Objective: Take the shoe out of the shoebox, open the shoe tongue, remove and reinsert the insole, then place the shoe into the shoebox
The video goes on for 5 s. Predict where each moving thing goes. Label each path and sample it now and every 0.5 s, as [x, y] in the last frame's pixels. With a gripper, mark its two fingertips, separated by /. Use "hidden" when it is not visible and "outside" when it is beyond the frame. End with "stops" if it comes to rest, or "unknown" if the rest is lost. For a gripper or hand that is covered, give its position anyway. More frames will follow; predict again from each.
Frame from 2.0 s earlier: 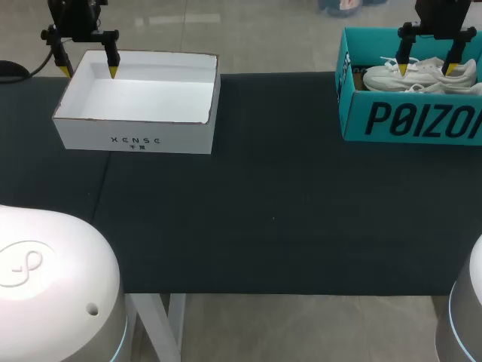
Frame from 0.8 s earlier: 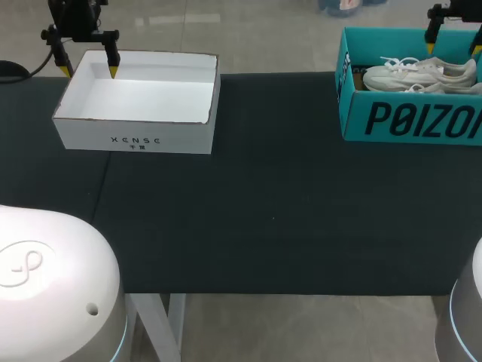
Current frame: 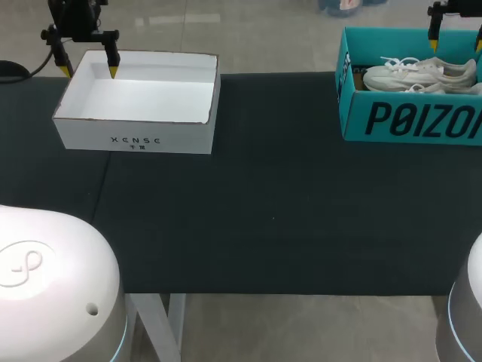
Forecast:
white sneaker: [429, 108] [429, 108] [429, 108] [429, 108] [429, 108] [431, 101] [439, 72] [442, 60] [412, 93] [350, 159] [309, 201]
blue and black insole: hidden hidden hidden hidden hidden hidden hidden hidden hidden [325, 188] [309, 203]
robot's right gripper: [436, 50]/[473, 50] [456, 77]/outside [462, 83]/outside [460, 93]/outside [465, 105]/outside outside outside outside [480, 76]/outside [415, 156]/[421, 157] [373, 202]/[378, 202]

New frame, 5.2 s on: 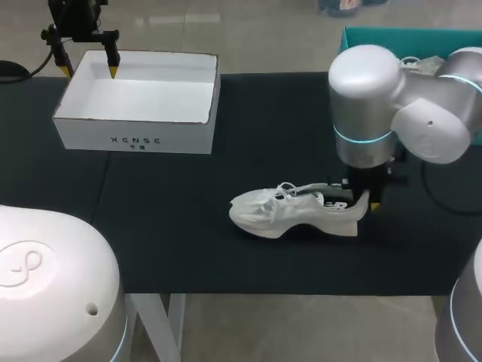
white sneaker: [298, 212] [296, 211] [294, 210] [292, 209] [292, 209] [292, 209] [292, 209] [292, 209] [292, 209] [292, 209] [292, 204]
blue and black insole: [298, 213] [296, 212] [294, 211] [292, 210] [292, 210] [292, 210] [292, 210] [292, 210] [292, 210] [292, 210] [292, 205]
robot's right gripper: [365, 207]/[370, 207] [339, 204]/[363, 202] [355, 211]/[389, 196] [373, 211]/[393, 185] [392, 218]/[393, 183] [388, 208]/[379, 172] [391, 206]/[387, 172] [386, 208]/[388, 177] [367, 224]/[369, 195] [345, 227]/[345, 199] [334, 230]/[334, 205]

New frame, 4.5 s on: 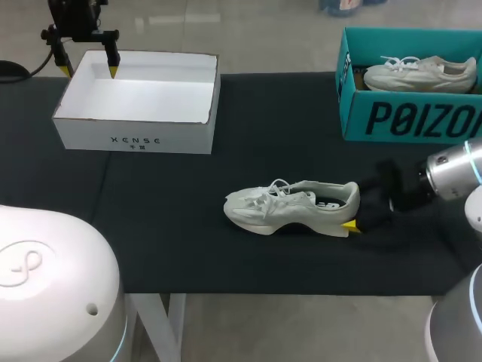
white sneaker: [292, 209] [292, 204] [292, 198] stops
blue and black insole: [292, 210] [292, 205] [292, 200] stops
robot's left gripper: [75, 76]/[113, 76] [75, 76]/[113, 76] [75, 76]/[113, 76] [75, 76]/[113, 76] [76, 75]/[114, 75] [118, 91]/[157, 86] [119, 91]/[158, 86] [186, 105]/[225, 101] [236, 121]/[275, 119] [276, 142]/[314, 143] [284, 165]/[321, 172]
robot's right gripper: [345, 227]/[345, 199] [334, 230]/[334, 205] [335, 213]/[335, 188] stops

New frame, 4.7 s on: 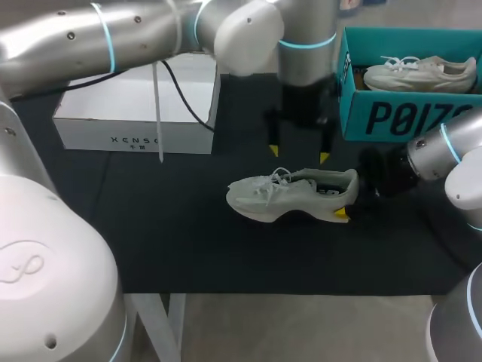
robot's left gripper: [282, 154]/[320, 159] [287, 167]/[323, 177] [284, 172]/[319, 184] [275, 169]/[306, 181] [290, 176]/[296, 177] [275, 174]/[276, 174] [248, 172]/[249, 172] [232, 185]/[233, 185] [222, 186]/[243, 189] [219, 156]/[253, 172] [262, 134]/[280, 153]

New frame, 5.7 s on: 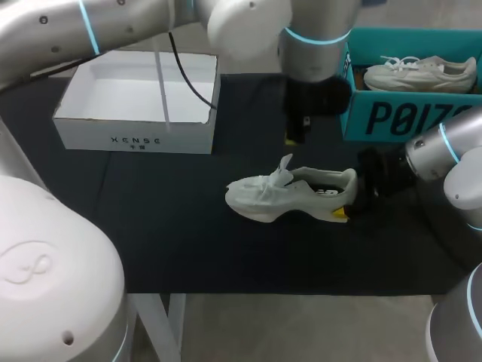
robot's left gripper: [291, 143]/[291, 143] [290, 148]/[290, 148] [301, 153]/[301, 153] [307, 168]/[307, 168] [303, 173]/[303, 173] [315, 176]/[315, 176] [316, 193]/[316, 193] [312, 203]/[312, 203] [309, 202]/[305, 212] [303, 199]/[301, 210] [299, 200]/[299, 201]

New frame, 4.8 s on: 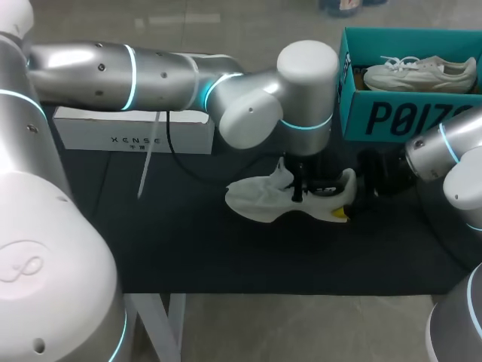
blue and black insole: [291, 197] [291, 194] [295, 189] [308, 172] [324, 152] [331, 127] [335, 111] [326, 121] [331, 128] [336, 138] [318, 146]
robot's left gripper: [300, 200]/[300, 201] [297, 198]/[297, 198] [301, 186]/[301, 187] [305, 173]/[305, 174] [318, 147]/[318, 148] [334, 113]/[334, 113] [336, 99]/[336, 100] [323, 106]/[323, 107] [325, 110]/[325, 111] [328, 122]/[327, 122] [306, 130]/[306, 131]

